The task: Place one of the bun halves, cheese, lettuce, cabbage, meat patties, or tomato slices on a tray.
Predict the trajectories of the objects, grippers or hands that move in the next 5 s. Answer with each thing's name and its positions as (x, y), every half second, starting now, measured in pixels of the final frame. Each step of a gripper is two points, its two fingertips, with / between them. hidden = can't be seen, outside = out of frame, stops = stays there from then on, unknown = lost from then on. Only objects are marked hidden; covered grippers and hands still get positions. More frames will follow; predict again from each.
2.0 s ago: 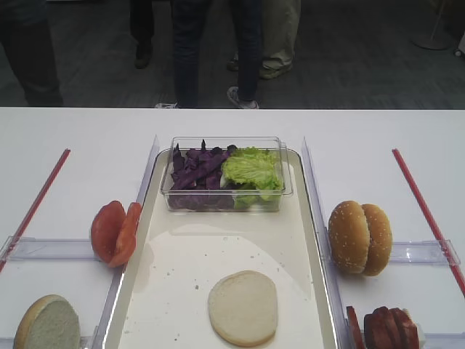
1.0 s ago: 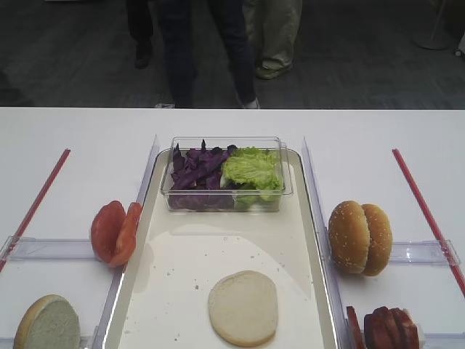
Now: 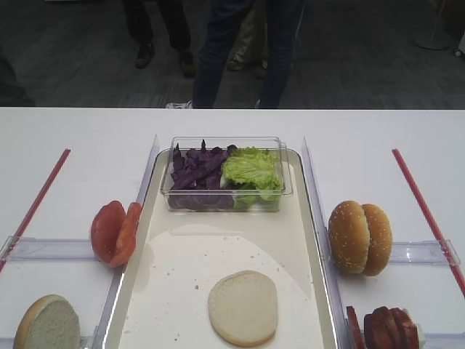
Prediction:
black robot gripper: outside outside outside outside outside (417, 148)/(455, 150) (391, 135)/(431, 137) (378, 141)/(414, 143) (362, 143)/(397, 144) (325, 136)/(359, 136) (281, 139)/(313, 135)

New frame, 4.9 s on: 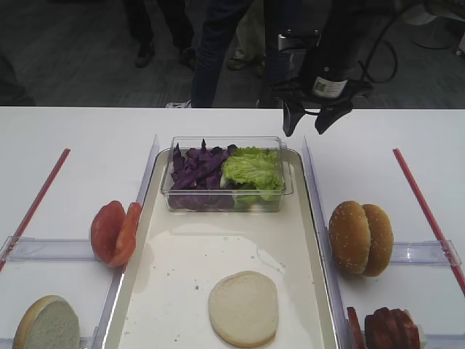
black robot gripper: (288, 137)/(320, 134) (259, 145)/(291, 140) (242, 163)/(273, 155) (232, 173)/(262, 164) (231, 175)/(260, 165) (231, 178)/(259, 167) (229, 182)/(257, 170) (229, 185)/(256, 171) (232, 187)/(259, 173) (234, 188)/(258, 175) (237, 186)/(250, 179)

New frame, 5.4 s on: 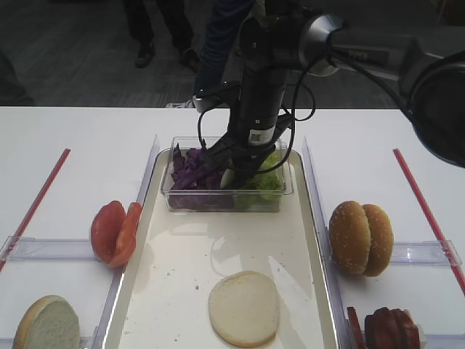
green lettuce leaf: (251, 169) (251, 169) (248, 163) (246, 153) (244, 141) (247, 132) (254, 141) (260, 159) (275, 190) (287, 219) (280, 228)
black robot gripper: (239, 185)/(243, 182) (238, 183)/(243, 180) (239, 174)/(243, 172) (242, 160)/(246, 158) (246, 145)/(249, 143) (252, 136)/(256, 134) (260, 145)/(264, 143) (269, 163)/(274, 160) (285, 194)/(290, 190) (296, 226)/(301, 223) (286, 237)/(291, 234)

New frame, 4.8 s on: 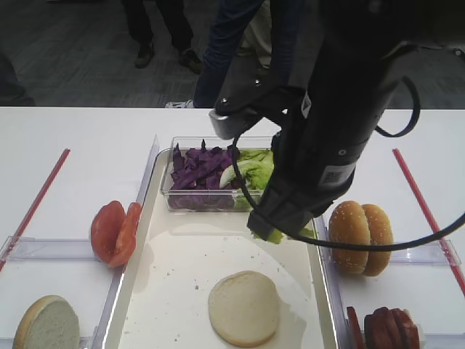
green lettuce leaf: (283, 223) (274, 235) (266, 246) (257, 260) (253, 273) (254, 286) (254, 297) (248, 303) (246, 307) stops
black robot gripper: (291, 232)/(296, 228) (280, 245)/(285, 242) (272, 257)/(277, 254) (263, 272)/(268, 269) (259, 285)/(264, 282) (258, 299)/(263, 296) (257, 310)/(262, 307) (249, 316)/(254, 313) (244, 320)/(250, 316) (237, 329)/(259, 307) (222, 314)/(251, 284)

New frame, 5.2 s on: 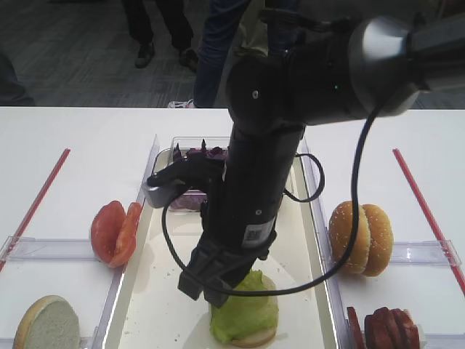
black robot gripper: (216, 306)/(246, 275) (218, 218)/(245, 195) (283, 192)/(312, 176) (348, 165)/(378, 158) (401, 144)/(433, 143) (422, 141)/(450, 140) (448, 141)/(464, 141) outside outside outside outside

